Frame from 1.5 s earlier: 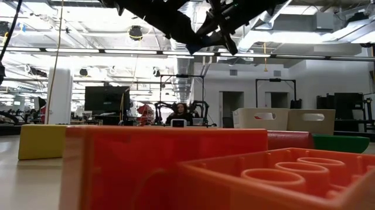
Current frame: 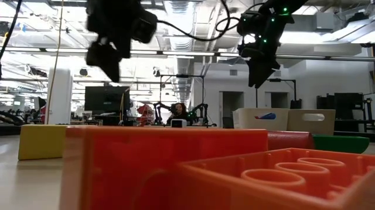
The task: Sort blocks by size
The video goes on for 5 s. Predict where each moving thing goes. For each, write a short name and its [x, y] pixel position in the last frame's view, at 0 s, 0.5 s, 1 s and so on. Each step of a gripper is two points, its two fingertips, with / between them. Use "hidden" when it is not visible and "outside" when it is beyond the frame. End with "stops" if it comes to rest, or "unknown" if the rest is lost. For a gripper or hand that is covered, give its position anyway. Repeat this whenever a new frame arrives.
yellow block: [45, 142] [45, 142] [45, 142] [44, 141] [45, 140] [87, 127] [162, 85] [193, 51] [192, 34] [193, 22] [203, 23]
robot's left gripper: [118, 82]/[127, 62] [95, 100]/[101, 88] [99, 115]/[107, 104] [68, 133]/[65, 127] [71, 141]/[60, 141] [90, 138]/[88, 138] [174, 82]/[178, 78] [194, 62]/[197, 53] [194, 36]/[194, 26] [196, 26]/[196, 14] [200, 28]/[200, 14]
robot's right gripper: [250, 87]/[256, 88] [247, 83]/[253, 85] [251, 66]/[257, 69] [255, 53]/[261, 57] [254, 52]/[260, 56] [254, 52]/[260, 56] [254, 58]/[258, 65] [236, 31]/[230, 37] [210, 18]/[204, 24] [194, 14]/[188, 18] [196, 17]/[192, 20]

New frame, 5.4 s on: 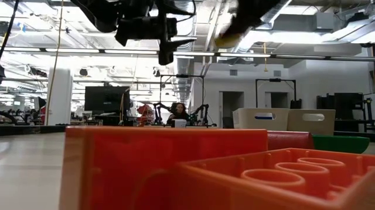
yellow block: [227, 40] [244, 81] [258, 113] stops
robot's left gripper: [196, 40]/[196, 18] [187, 73]/[193, 61] [186, 75]/[192, 62] [186, 75]/[192, 62] [186, 75]/[192, 62] [186, 75]/[192, 63] [185, 76]/[192, 64] [183, 77]/[192, 65] [165, 66]/[169, 53] [149, 116]/[152, 108] [138, 141]/[141, 137]
robot's right gripper: [221, 39]/[220, 42] [251, 98]/[256, 98] [252, 100]/[254, 100] [245, 87]/[246, 88] [232, 78]/[233, 79] [238, 68]/[239, 70] [248, 68]/[248, 70] [282, 43]/[281, 46] [295, 57]/[294, 60] [287, 56]/[285, 59] [293, 57]/[291, 60]

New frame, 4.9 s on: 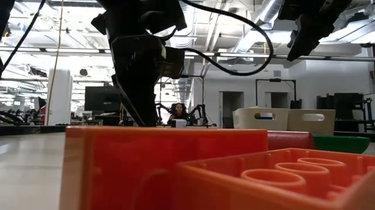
thin brown wooden block: hidden hidden hidden hidden hidden hidden [195, 58] [208, 44] [222, 28] [223, 21] [223, 19]
robot's left gripper: [145, 139]/[147, 133] [121, 125]/[120, 123] [123, 125]/[98, 126] [131, 133]/[106, 137] [141, 135]/[121, 138] [133, 141]/[123, 143] [170, 103]/[166, 104] [214, 42]/[216, 38] [225, 28]/[227, 23] [225, 22]/[227, 16] [226, 17]/[228, 12]
robot's right gripper: [291, 57]/[289, 60] [292, 55]/[290, 58] [290, 56]/[289, 59] [285, 53]/[285, 56] [283, 52]/[283, 55] [281, 50]/[281, 53] [286, 55]/[286, 57] [250, 10]/[248, 19] outside/[227, 15] outside/[214, 15] [211, 4]/[211, 13]

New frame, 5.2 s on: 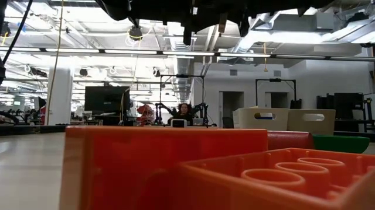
thin brown wooden block: [223, 18] [239, 48] [254, 77] hidden hidden hidden hidden hidden hidden hidden hidden
thin tan wooden block: hidden hidden hidden hidden hidden hidden hidden [200, 86] [215, 64] [224, 36] [223, 33]
robot's left gripper: [226, 18]/[228, 12] [214, 48]/[225, 29] [194, 65]/[209, 51] [159, 88]/[179, 77] [156, 124]/[183, 115] [153, 144]/[182, 137] [160, 141]/[166, 140] [180, 107]/[184, 105] [215, 67]/[217, 62] [224, 37]/[225, 30] [222, 37]/[223, 30]
robot's right gripper: [211, 5]/[212, 13] [216, 26]/[217, 32] [241, 79]/[245, 81] [250, 98]/[257, 101] [256, 71]/[262, 75] [264, 55]/[270, 60] [264, 55]/[269, 59] [268, 55]/[271, 60] [247, 36]/[251, 49] [218, 21]/[222, 40] [213, 22]/[216, 38]

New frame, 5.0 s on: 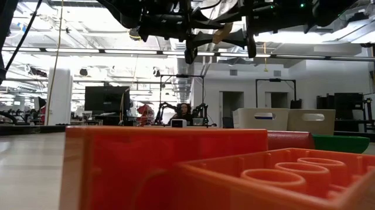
thin tan wooden block: [223, 33] [229, 49] [250, 76] hidden hidden hidden hidden hidden hidden hidden hidden
small blue toy brick: hidden hidden hidden hidden hidden hidden hidden hidden [196, 119] [213, 77] [231, 36]
robot's left gripper: [222, 37]/[223, 30] [219, 52]/[221, 44] [202, 80]/[211, 69] [198, 84]/[209, 74] [188, 81]/[196, 67] [201, 108]/[206, 97] [191, 135]/[196, 128] [189, 147]/[190, 147] [204, 122]/[209, 118] [237, 64]/[239, 55] [241, 32]/[241, 23]
robot's right gripper: [213, 22]/[216, 38] [215, 37]/[217, 44] [239, 71]/[243, 76] [252, 97]/[259, 101] [257, 80]/[264, 87] [271, 66]/[279, 74] [271, 60]/[278, 67] [271, 61]/[279, 68] [284, 67]/[292, 73] [260, 27]/[261, 42] [230, 7]/[232, 25]

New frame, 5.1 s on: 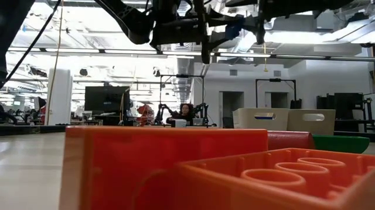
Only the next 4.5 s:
small blue toy brick: [234, 27] [230, 26] [225, 24] [224, 31] [242, 63] [264, 100] [267, 117] stops
robot's left gripper: [239, 32]/[239, 23] [233, 28]/[233, 19] [229, 25]/[228, 17] [229, 33]/[229, 22] [212, 66]/[220, 53] [190, 82]/[198, 73] [191, 78]/[201, 68] [193, 74]/[204, 66] [183, 79]/[195, 72] [172, 60]/[184, 54]
robot's right gripper: [226, 5]/[227, 24] [221, 10]/[224, 27] [221, 12]/[224, 27] [220, 20]/[222, 29] [230, 51]/[234, 57] [251, 92]/[258, 96] [246, 61]/[247, 70] [321, 51]/[296, 69] [319, 95]/[278, 104] [317, 132]/[276, 131]

